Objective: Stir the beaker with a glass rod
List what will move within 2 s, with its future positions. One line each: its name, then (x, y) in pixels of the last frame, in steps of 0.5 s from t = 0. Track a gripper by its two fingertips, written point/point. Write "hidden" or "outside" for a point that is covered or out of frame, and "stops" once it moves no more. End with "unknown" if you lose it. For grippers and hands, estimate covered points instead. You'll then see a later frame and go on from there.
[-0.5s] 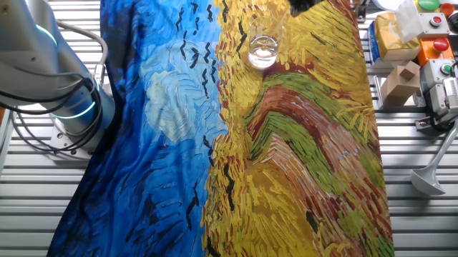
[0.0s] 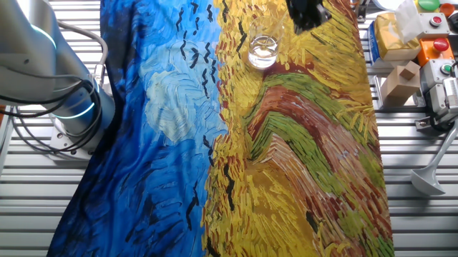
black robot gripper: (296, 32)/(300, 33) (298, 41)/(302, 41) (298, 41)/(302, 41) (299, 60)/(304, 60) (301, 75)/(306, 75)

